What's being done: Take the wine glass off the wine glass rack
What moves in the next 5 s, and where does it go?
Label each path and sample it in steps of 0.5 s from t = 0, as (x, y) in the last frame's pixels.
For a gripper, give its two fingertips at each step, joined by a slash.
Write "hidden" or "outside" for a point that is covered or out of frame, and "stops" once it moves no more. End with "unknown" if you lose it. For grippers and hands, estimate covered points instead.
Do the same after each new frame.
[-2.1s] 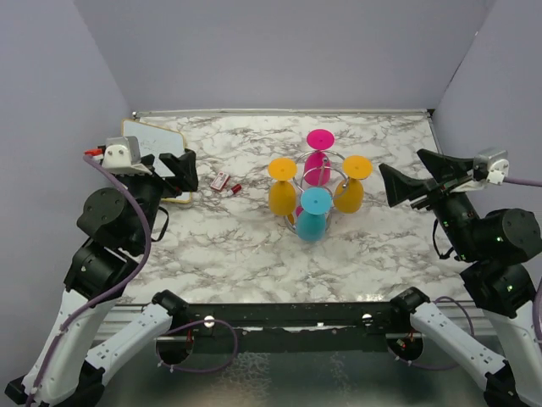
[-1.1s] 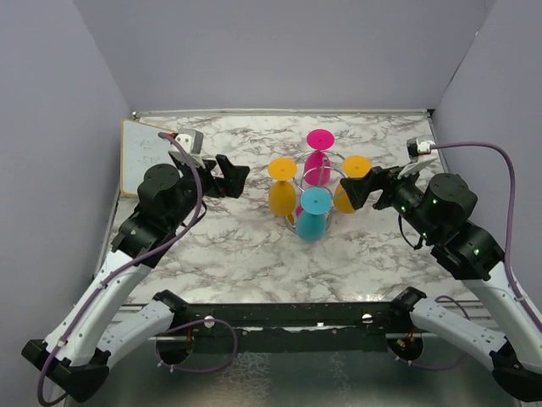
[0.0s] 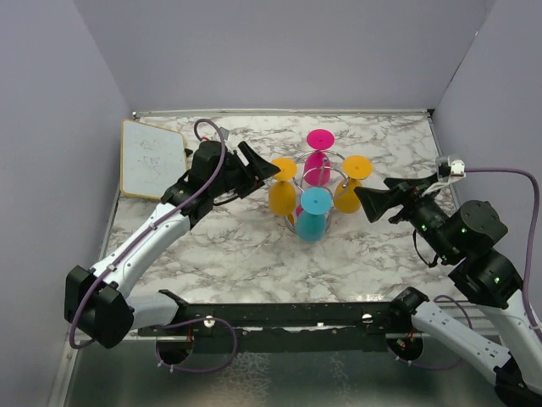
orange wine glass: (282, 191) (282, 191) (282, 191) (282, 191) (280, 190) (271, 187) (264, 185) (246, 178) (223, 139) (245, 118) (252, 132)
robot's left gripper: (265, 181)/(279, 169) (266, 175)/(274, 165) (271, 171)/(276, 166) (272, 171)/(275, 167) (272, 169)/(273, 167) (269, 166)/(269, 165) (263, 164)/(263, 163) (243, 165)/(243, 165) (222, 131)/(223, 131) (236, 136)/(237, 136) (238, 162)/(238, 163)
robot's right gripper: (356, 186)/(385, 178) (365, 185)/(393, 176) (364, 186)/(392, 177) (364, 185)/(392, 176) (363, 186)/(391, 177) (363, 186)/(391, 177) (362, 187)/(390, 178) (357, 186)/(386, 177) (354, 184)/(383, 175) (336, 182)/(362, 167) (285, 161)/(298, 141)

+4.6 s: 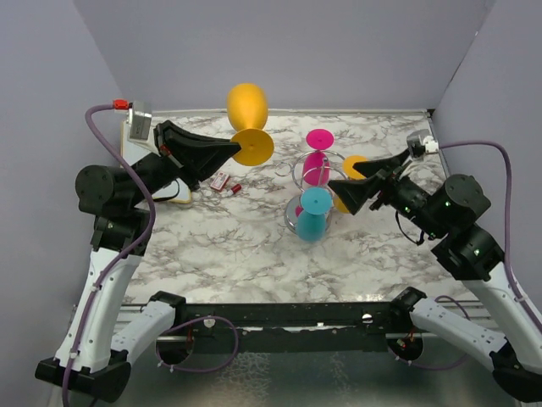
orange wine glass: (249, 118) (253, 136) (253, 144) (249, 142) (249, 147) (255, 151) (255, 152) (265, 143) (305, 109) (395, 72) (418, 94)
robot's left gripper: (238, 141)/(238, 142) (237, 168)/(237, 169) (241, 185)/(241, 185) (244, 188)/(244, 189) (248, 197)/(248, 198) (249, 200)/(250, 201) (250, 200)/(250, 201) (242, 187)/(249, 207) (216, 167)/(240, 207) (217, 152)/(244, 179) (225, 152)/(252, 176)
robot's right gripper: (329, 180)/(352, 164) (283, 158)/(294, 136) (298, 140)/(300, 127) (277, 143)/(277, 149) (256, 145)/(257, 154) (249, 145)/(251, 152) (248, 146)/(250, 153) (248, 147)/(251, 152) (293, 103)/(312, 100) (367, 68)/(399, 69) (411, 82)/(437, 90)

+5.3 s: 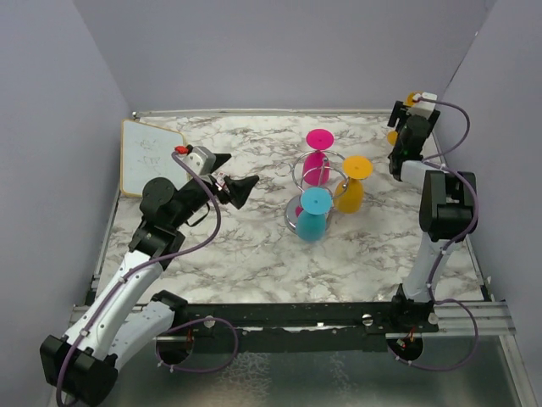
robot's left gripper: (232, 154)/(258, 175) (238, 155)/(263, 174) (237, 153)/(263, 172) (232, 154)/(258, 174) (237, 172)/(259, 181) (267, 193)/(280, 191) (291, 203)/(302, 198) (299, 197)/(305, 193) (303, 197)/(306, 195) stops
robot's right gripper: (402, 108)/(425, 114) (398, 117)/(420, 122) (394, 116)/(420, 119) (395, 115)/(423, 120) (402, 118)/(429, 131) (390, 125)/(411, 132) (361, 140)/(378, 129) (352, 150)/(368, 135) stops

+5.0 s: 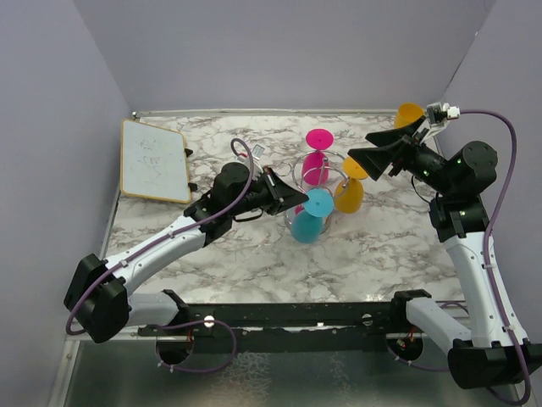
blue wine glass: (310, 220) (312, 217) (310, 229) (286, 228) (245, 178) (241, 127) (263, 126) (270, 134) (277, 140) (277, 141) (281, 131)
robot's left gripper: (307, 197)/(308, 197) (306, 196)/(306, 196) (306, 208)/(306, 208) (283, 223)/(283, 223) (243, 179)/(243, 179) (262, 154)/(262, 154) (268, 173)/(268, 173) (274, 183)/(274, 183) (278, 189)/(278, 189) (278, 189)/(278, 191) (254, 168)/(276, 209)
robot's right gripper: (351, 149)/(368, 134) (352, 148)/(369, 134) (356, 146)/(376, 132) (356, 142)/(377, 129) (352, 129)/(371, 121) (315, 115)/(322, 113) (290, 124)/(289, 126) (274, 136)/(271, 142) (270, 138)/(267, 146) (270, 138)/(267, 144) (273, 133)/(270, 137)

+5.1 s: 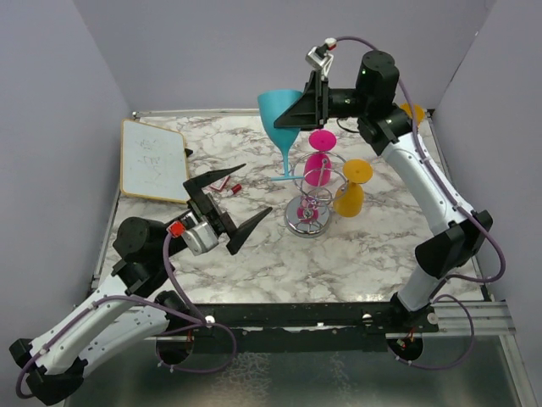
blue wine glass: (282, 128) (356, 79) (396, 98) (408, 125) (421, 151) (415, 143) stops
robot's left gripper: (248, 164)/(273, 206) (223, 152)/(258, 185) (230, 153)/(262, 185) (230, 153)/(263, 183) (229, 154)/(263, 183) (222, 154)/(257, 181) (220, 153)/(255, 180) (217, 153)/(253, 180) (215, 154)/(252, 180) (222, 153)/(257, 180) (228, 155)/(262, 183)
robot's right gripper: (275, 124)/(274, 127) (343, 73)/(372, 70) (427, 83)/(459, 89) (423, 144)/(447, 156) (419, 144)/(442, 154) (408, 138)/(433, 144) (405, 141)/(433, 147) (406, 135)/(436, 141) (418, 120)/(449, 130) (401, 118)/(427, 126) (368, 150)/(381, 160)

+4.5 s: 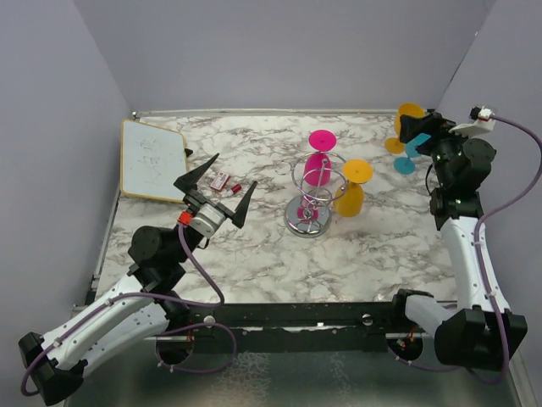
orange wine glass: (351, 192) (351, 192) (351, 192) (350, 192) (350, 192) (350, 192) (350, 192) (354, 191) (364, 190) (372, 190) (392, 184)
robot's left gripper: (221, 153)/(257, 180) (228, 155)/(262, 183) (231, 156)/(264, 184) (232, 156)/(265, 185) (234, 157)/(267, 187) (235, 158)/(267, 187) (235, 158)/(268, 188) stops
robot's right gripper: (404, 116)/(431, 124) (368, 149)/(382, 159) (362, 161)/(372, 172) (363, 166)/(368, 172) (363, 170)/(367, 175) (366, 170)/(369, 173) (367, 172)/(368, 173) (369, 171)/(369, 172) (370, 171)/(371, 172) (378, 170)/(379, 171) (392, 167)/(393, 167)

